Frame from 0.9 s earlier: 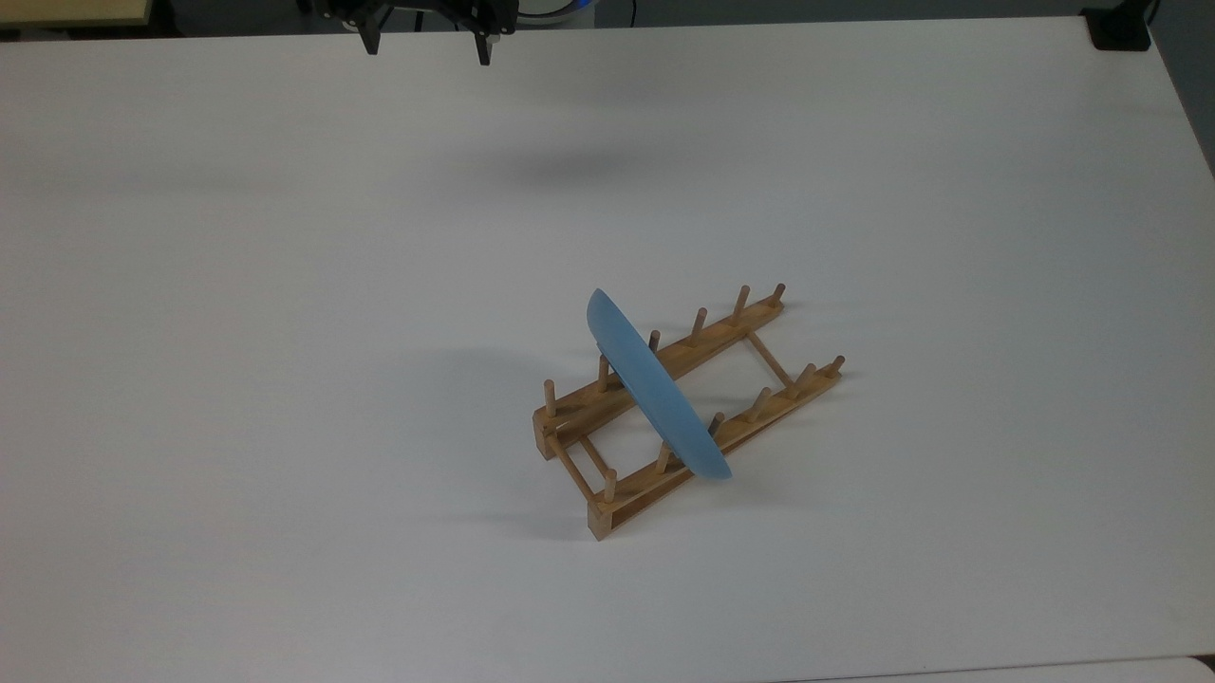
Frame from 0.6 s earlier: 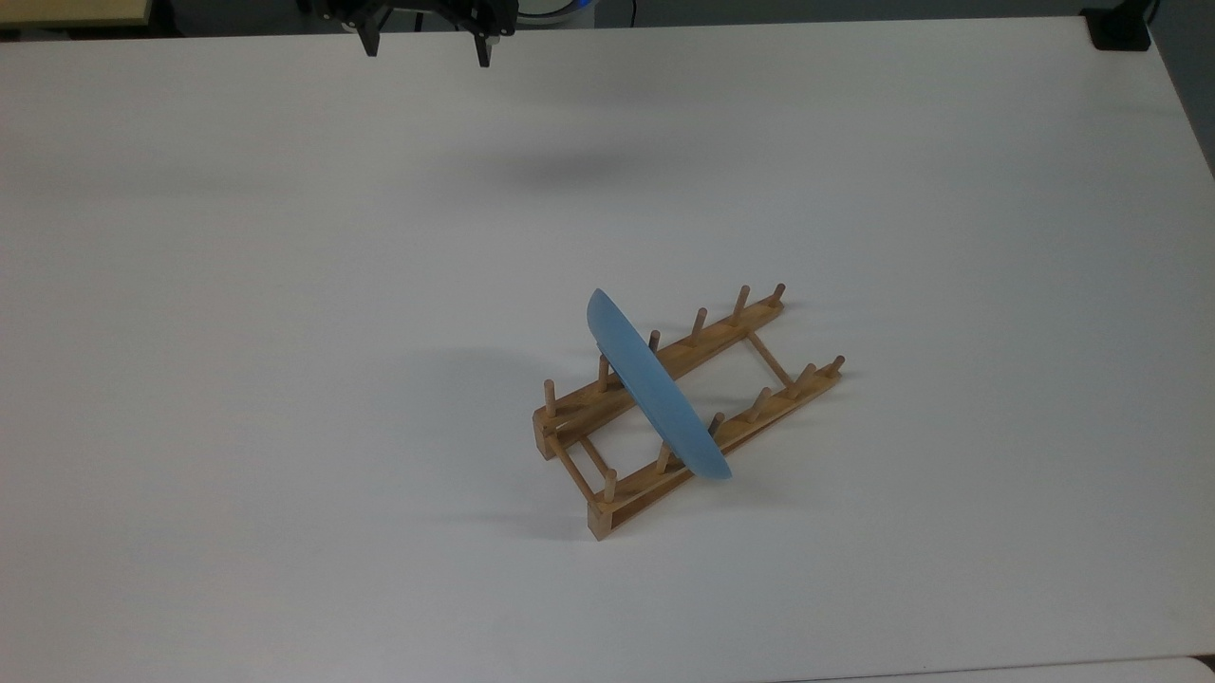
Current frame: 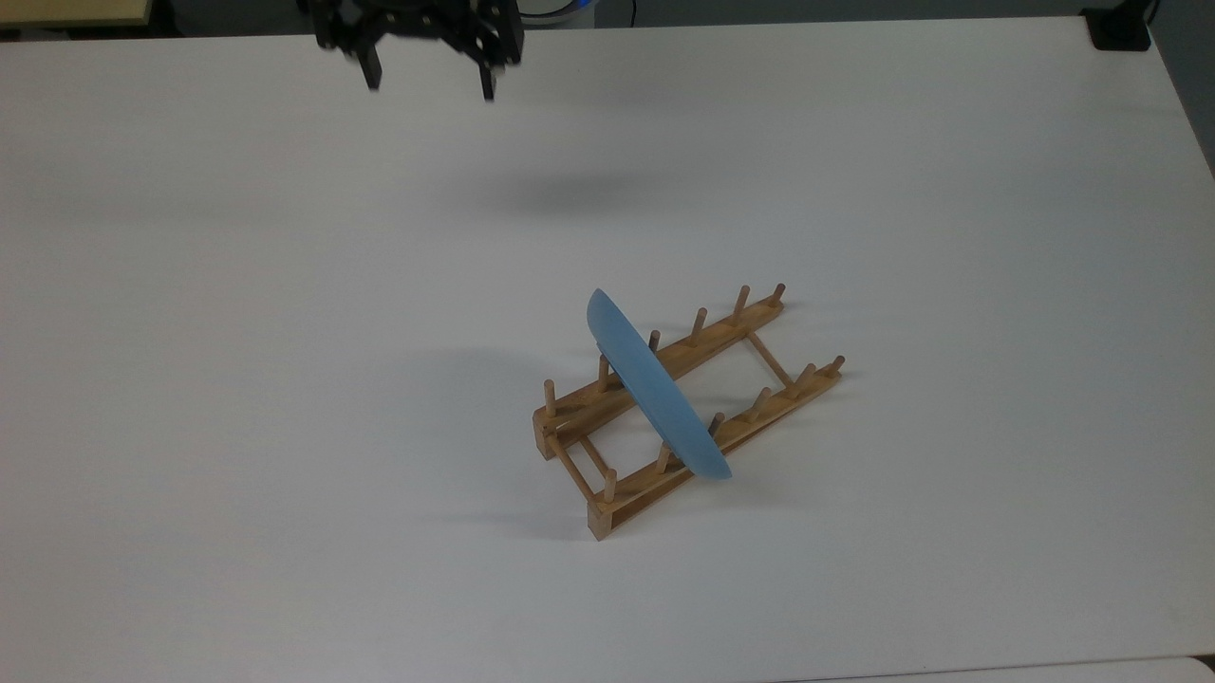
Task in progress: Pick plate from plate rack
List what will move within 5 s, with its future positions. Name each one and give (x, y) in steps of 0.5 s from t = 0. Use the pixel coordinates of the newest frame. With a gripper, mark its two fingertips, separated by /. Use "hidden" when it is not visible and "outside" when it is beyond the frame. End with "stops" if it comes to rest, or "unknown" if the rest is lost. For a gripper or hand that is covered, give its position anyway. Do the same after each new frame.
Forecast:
blue plate: (659, 383) (659, 383) (659, 383) (659, 383) (659, 383) (656, 382) (668, 388) (677, 366) (624, 272) (547, 145) (497, 181)
gripper: (384, 87)/(488, 98) (485, 216)/(593, 223) (596, 268)/(678, 284) (585, 310)/(649, 328) (593, 338)/(623, 346) (597, 340)/(617, 345) (599, 332)/(610, 335) (564, 288)/(573, 292) (510, 218)/(518, 219) (436, 122)/(443, 121) (400, 195)/(406, 194)

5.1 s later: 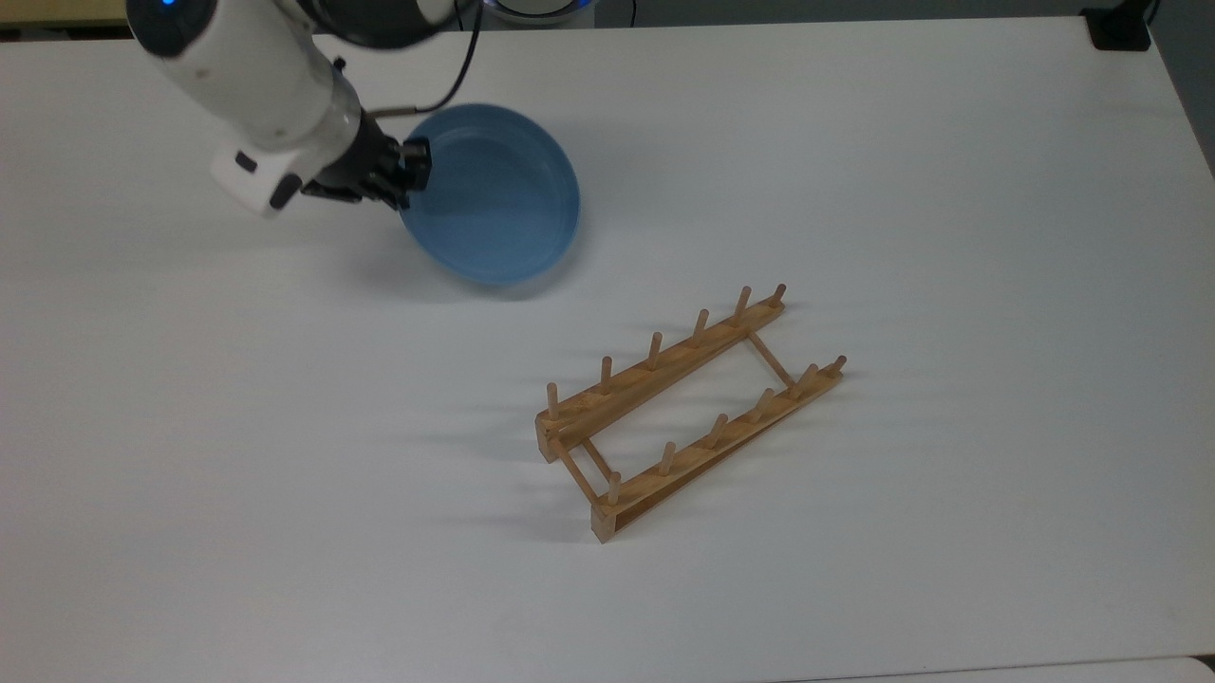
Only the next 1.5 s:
blue plate: (490, 193) (481, 219) stops
gripper: (400, 206)/(406, 205) (393, 231)/(401, 230) (343, 219)/(398, 210) (320, 121)/(414, 126)

